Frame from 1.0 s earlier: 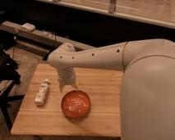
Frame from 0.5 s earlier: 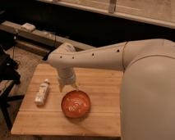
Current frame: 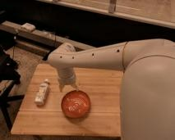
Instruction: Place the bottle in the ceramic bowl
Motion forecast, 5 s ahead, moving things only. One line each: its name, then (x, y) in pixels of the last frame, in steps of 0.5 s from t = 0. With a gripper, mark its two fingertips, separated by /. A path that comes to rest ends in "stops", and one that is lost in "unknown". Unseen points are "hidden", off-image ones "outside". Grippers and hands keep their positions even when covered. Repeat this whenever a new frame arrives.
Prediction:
robot's right gripper: (61, 92)/(78, 90) (61, 92)/(78, 90) (61, 92)/(78, 90) (61, 92)/(78, 90) (52, 89)/(69, 87) (36, 87)/(53, 84) (31, 91)/(47, 87) (30, 94)/(45, 89) (33, 94)/(48, 89) (35, 94)/(49, 90) (40, 93)/(46, 91)

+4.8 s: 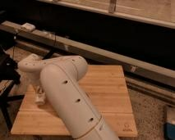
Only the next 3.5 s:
white plastic bottle: (41, 93) (40, 87) (49, 92) (66, 99) (69, 98) (72, 97) (75, 99) (77, 102)
robot's right gripper: (38, 94)/(47, 91) (41, 90)/(42, 89) (50, 91)/(51, 91) (65, 96)/(66, 96) (70, 97)/(79, 98) (66, 95)/(81, 95) stops

